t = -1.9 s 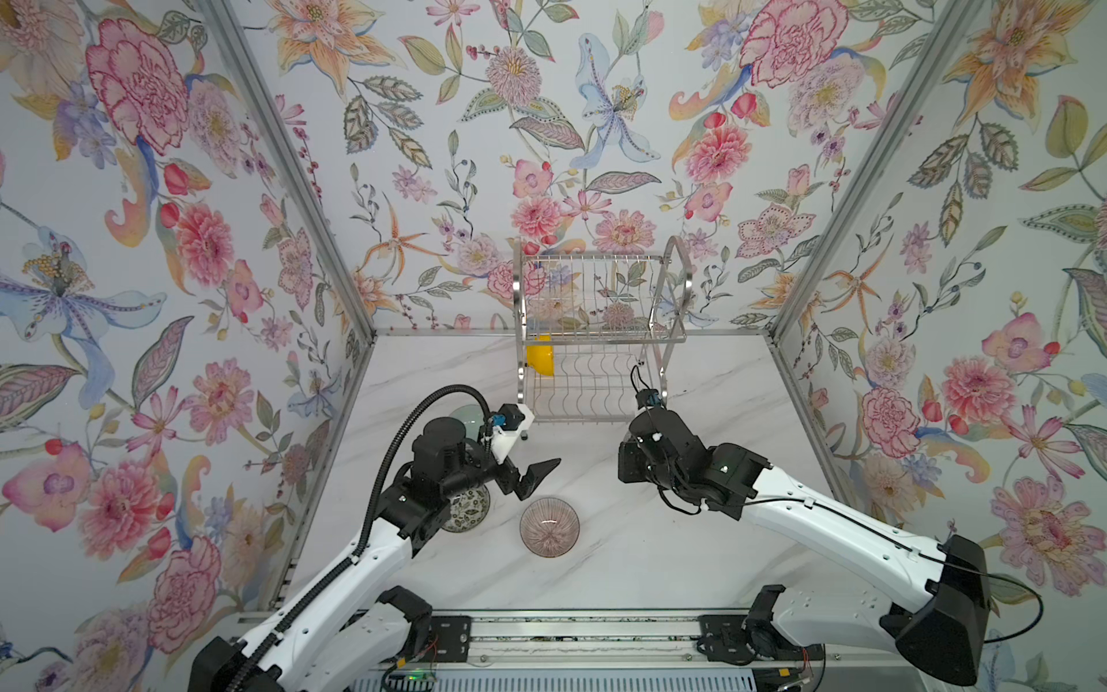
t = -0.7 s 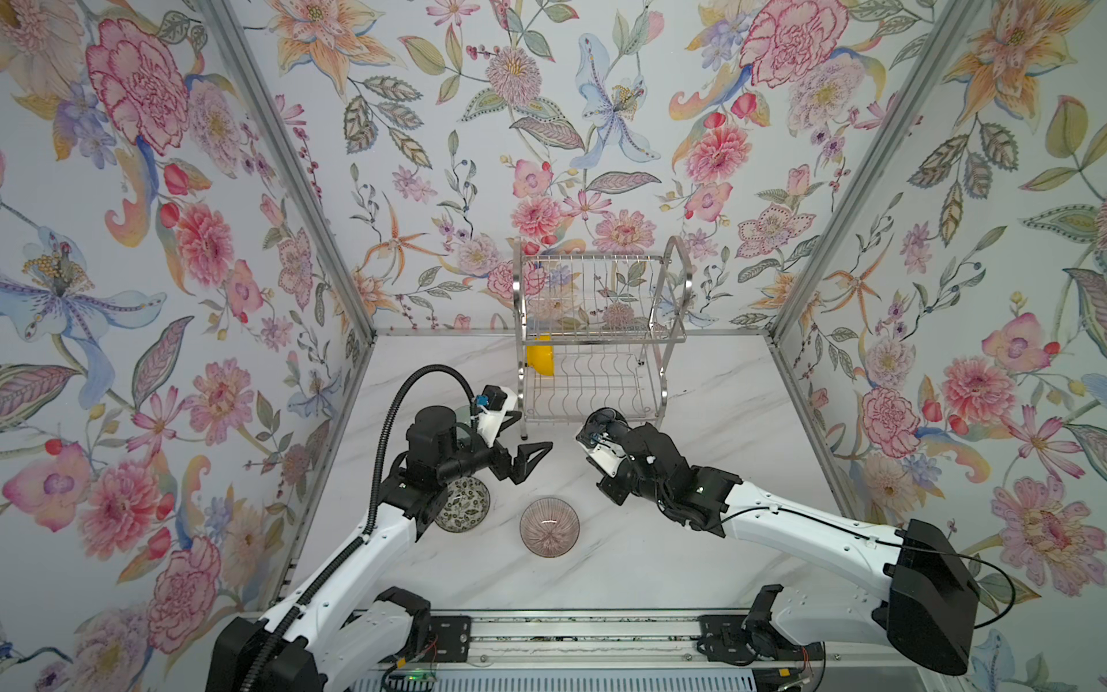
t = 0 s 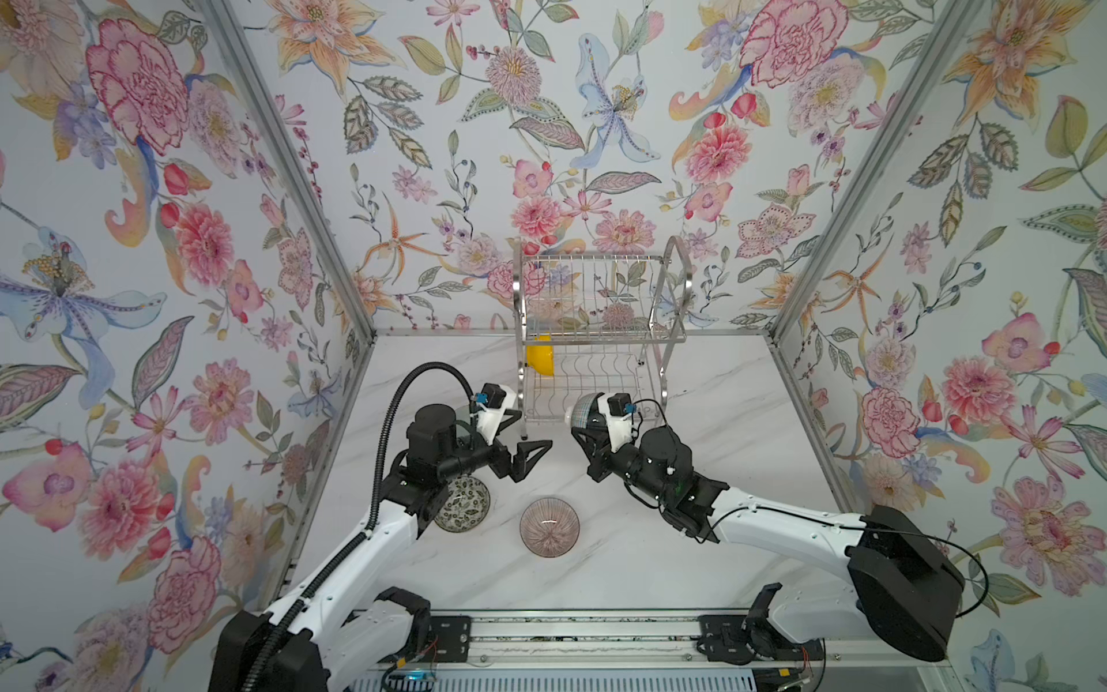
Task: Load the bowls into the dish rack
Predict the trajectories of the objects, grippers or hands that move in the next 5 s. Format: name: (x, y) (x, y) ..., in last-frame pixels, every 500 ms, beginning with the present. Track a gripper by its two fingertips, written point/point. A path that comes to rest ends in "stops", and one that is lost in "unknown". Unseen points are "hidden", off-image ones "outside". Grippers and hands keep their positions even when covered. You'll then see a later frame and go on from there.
grey bowl: (592, 417) (592, 398) (587, 404) (578, 400) (572, 391) (570, 388) (569, 385) (570, 379) (571, 372) stops
robot's right gripper: (574, 429)/(575, 428) (586, 396)/(588, 396) (590, 395)/(590, 395) (583, 386)/(583, 387) (571, 376)/(571, 377) (565, 374)/(566, 375) (570, 372)/(570, 373) (566, 365)/(567, 366) (569, 361)/(569, 361) stops

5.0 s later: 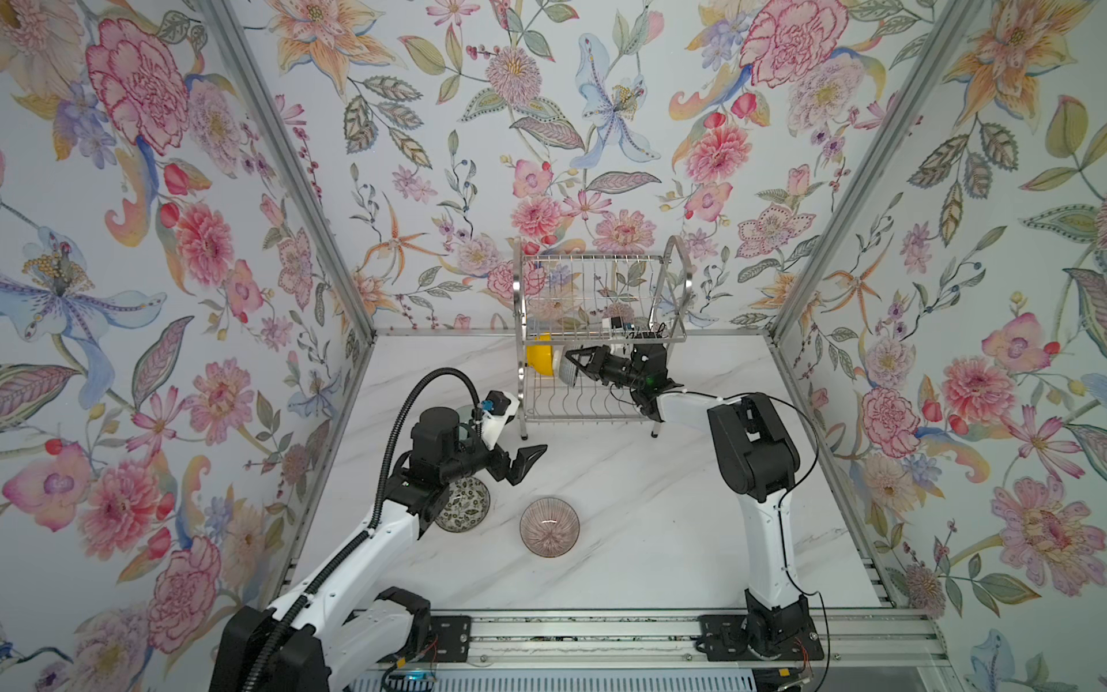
robot's left gripper: (514, 416)/(545, 447) (506, 411)/(540, 441) (506, 411)/(540, 440) (506, 412)/(540, 441) (506, 412)/(540, 441) (506, 412)/(540, 441) (506, 412)/(540, 441) (506, 411)/(540, 441) (501, 409)/(537, 437) (496, 407)/(533, 433) (490, 404)/(529, 429)
robot's right gripper: (567, 353)/(567, 354) (569, 348)/(570, 349) (571, 340)/(572, 341) (568, 338)/(569, 338) (567, 342)/(568, 343) (567, 341)/(568, 343) (570, 339)/(571, 341) (575, 340)/(577, 343) (582, 340)/(584, 347) (581, 335)/(583, 346) (581, 346)/(584, 358)

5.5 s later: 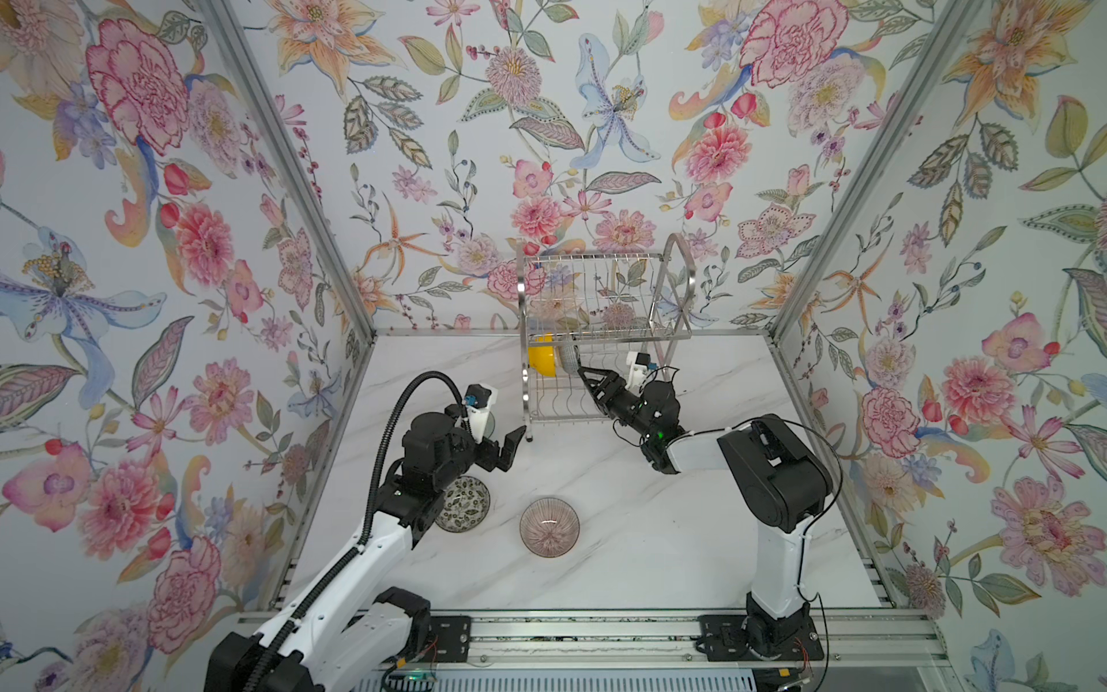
pink patterned bowl: (550, 526) (550, 526) (550, 526) (550, 526) (550, 526) (560, 515) (578, 501) (595, 490) stops
robot's left gripper: (483, 406)/(524, 428) (477, 400)/(520, 416) (473, 405)/(517, 414) (473, 450)/(516, 455) (465, 454)/(510, 458) (462, 452)/(507, 455) (470, 447)/(514, 452) (478, 445)/(521, 454) (479, 435)/(521, 446) (486, 439)/(526, 449) (476, 436)/(517, 442)
robot's right gripper: (579, 370)/(585, 380) (565, 412)/(580, 411) (569, 478)/(587, 464) (562, 496)/(577, 478) (559, 514)/(569, 499) (566, 507)/(567, 505) (600, 485)/(601, 484) (612, 482)/(622, 478) (612, 456)/(630, 446) (592, 501)/(602, 480) (590, 522)/(596, 499)

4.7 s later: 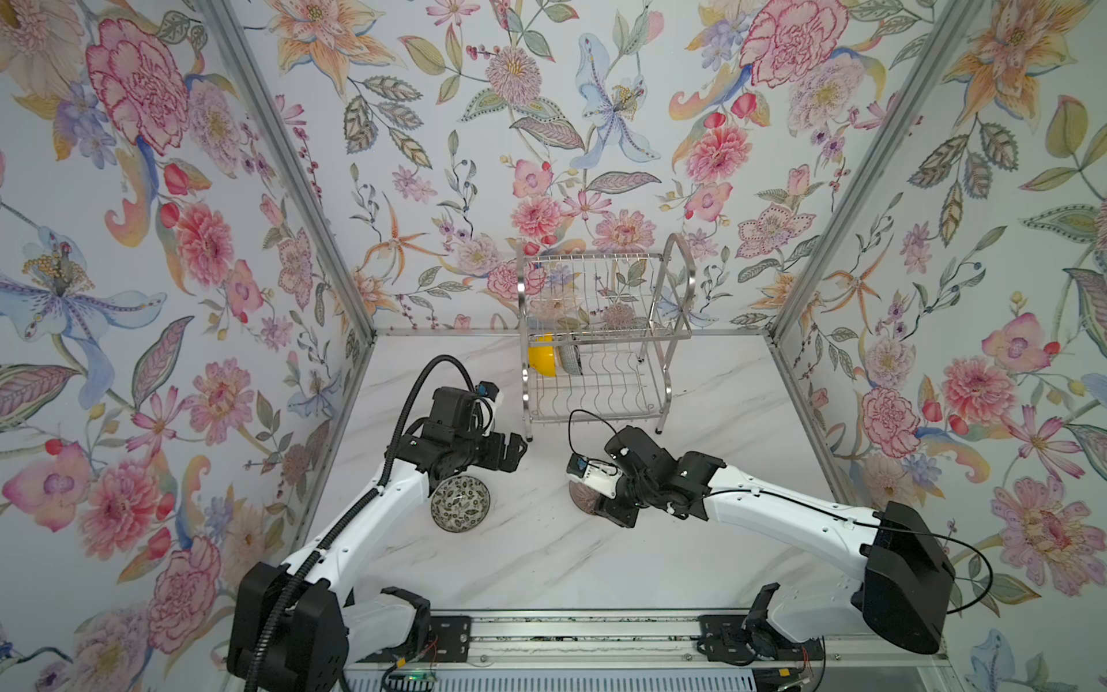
pink patterned bowl: (597, 488) (597, 488) (597, 488) (597, 488) (597, 488) (597, 488) (597, 487) (598, 477) (596, 446) (589, 412) (584, 393)
robot's left gripper: (485, 438)/(525, 447) (468, 434)/(510, 438) (456, 432)/(499, 434) (451, 431)/(495, 432) (449, 430)/(493, 431) (449, 430)/(493, 431) (449, 430)/(492, 431) (454, 430)/(497, 432) (466, 428)/(507, 432) stops
robot's right gripper: (591, 511)/(599, 488) (587, 524)/(592, 501) (585, 520)/(590, 501) (585, 522)/(589, 506) (583, 520)/(587, 508) (582, 519)/(586, 509) (585, 515)/(587, 511) (590, 503)/(591, 501) (569, 465)/(571, 463) (556, 416)/(557, 415) (563, 394)/(565, 394)

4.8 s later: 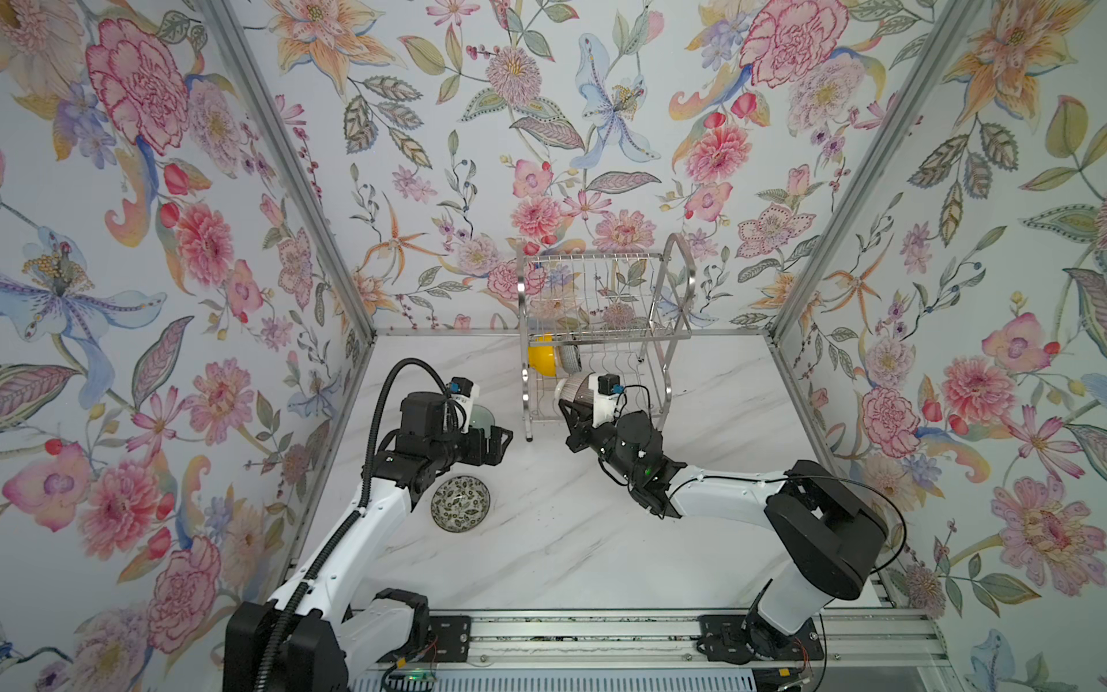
pink patterned bowl: (585, 398) (582, 386) (574, 381) (559, 384) (550, 386) (547, 391) stops
robot's right gripper: (561, 401)/(562, 400) (577, 381)/(577, 381) (571, 367)/(571, 368) (563, 373)/(563, 374) (548, 376)/(548, 376) (549, 376)/(549, 377) (551, 383)/(551, 383) (551, 385)/(552, 386) (548, 385)/(549, 388) (549, 377)/(553, 382) (559, 379)/(564, 383)

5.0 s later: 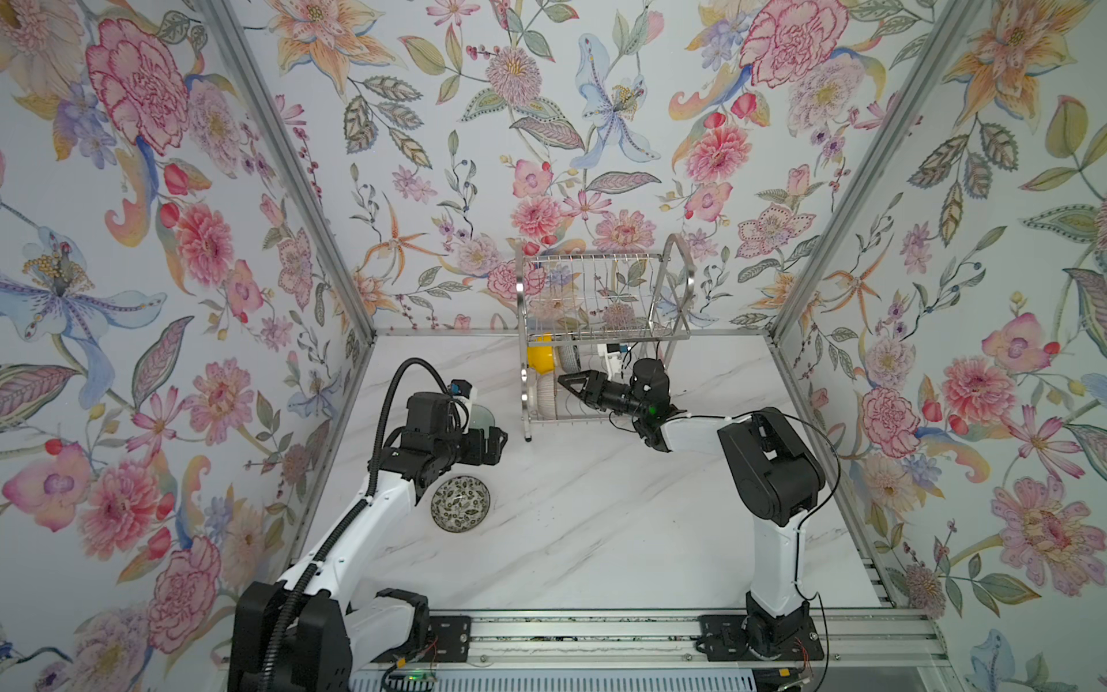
pale green bowl: (470, 426) (470, 426) (470, 426) (470, 426) (470, 426) (470, 426) (470, 426) (473, 426) (477, 426) (489, 438) (519, 459)
robot's left gripper: (465, 432)/(506, 437) (455, 433)/(497, 436) (452, 438)/(493, 439) (442, 441)/(481, 438) (437, 440)/(472, 434) (434, 439)/(463, 433) (441, 441)/(461, 437) (449, 436)/(454, 434) (452, 430)/(456, 429) (459, 442)/(463, 441) (496, 461)/(501, 460)
robot's right gripper: (559, 379)/(564, 383) (565, 387)/(572, 389) (551, 411)/(562, 405) (558, 431)/(570, 421) (562, 449)/(574, 437) (565, 453)/(576, 439) (564, 453)/(576, 439) (565, 452)/(577, 438) (570, 444)/(583, 431) (577, 434)/(590, 424) (595, 418)/(610, 413)

